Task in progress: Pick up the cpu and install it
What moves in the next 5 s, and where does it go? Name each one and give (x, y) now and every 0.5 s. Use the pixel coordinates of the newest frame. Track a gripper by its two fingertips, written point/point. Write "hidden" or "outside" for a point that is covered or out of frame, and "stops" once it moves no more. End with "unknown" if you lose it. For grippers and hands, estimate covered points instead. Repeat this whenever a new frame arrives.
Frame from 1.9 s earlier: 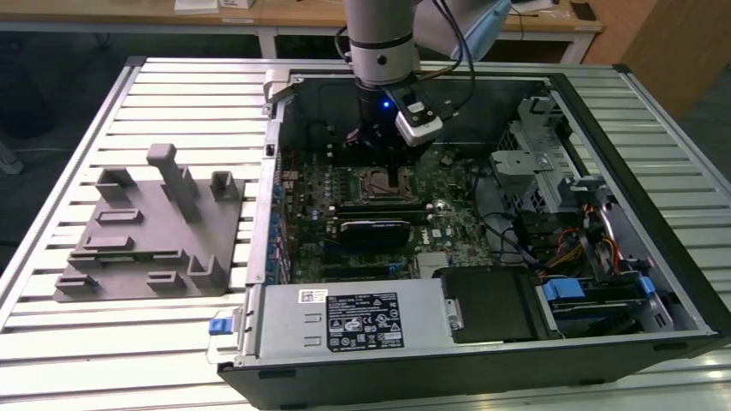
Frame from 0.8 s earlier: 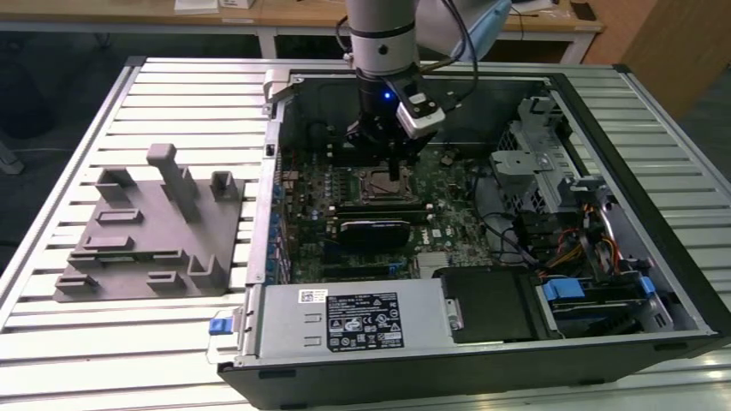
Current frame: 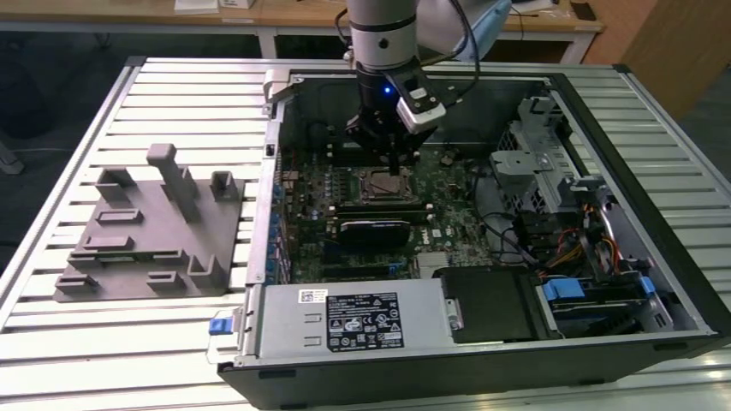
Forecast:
gripper: (394, 181)/(394, 181) (390, 182)/(390, 182) (383, 183)/(383, 183) (382, 181)/(382, 181) (382, 179)/(382, 179) (382, 179)/(382, 179) (382, 179)/(382, 179) (382, 178)/(382, 178) (382, 174)/(382, 174) stops

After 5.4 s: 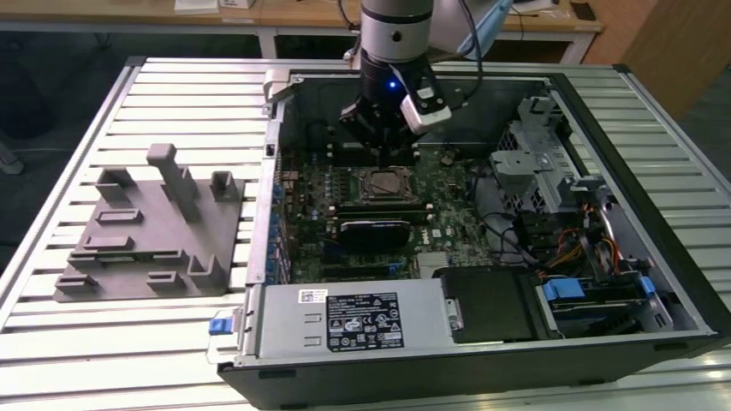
gripper: (384, 176)/(383, 176) (384, 183)/(384, 183) (385, 187)/(384, 187) (385, 189)/(384, 189) (385, 195)/(385, 195) (384, 198)/(384, 198) (380, 200)/(379, 200) (377, 203)/(376, 203) (376, 206)/(375, 206) stops

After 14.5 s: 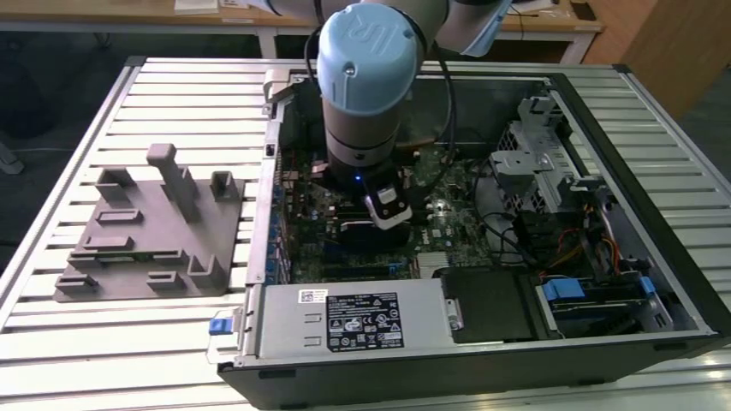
gripper: (358, 206)/(358, 206) (358, 204)/(358, 204) (358, 204)/(358, 204) (358, 198)/(358, 198) (358, 191)/(358, 191) (359, 189)/(358, 189) (360, 189)/(359, 189) (363, 191)/(363, 191) (369, 194)/(369, 194) (375, 195)/(374, 195) (380, 196)/(380, 196)

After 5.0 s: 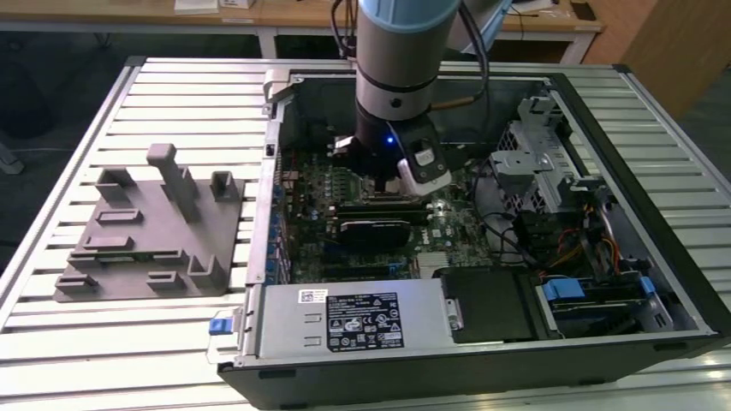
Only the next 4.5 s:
gripper: (380, 196)/(380, 196) (381, 199)/(381, 199) (381, 202)/(380, 202) (378, 204)/(377, 204) (373, 205)/(373, 205) (370, 207)/(369, 207) stops

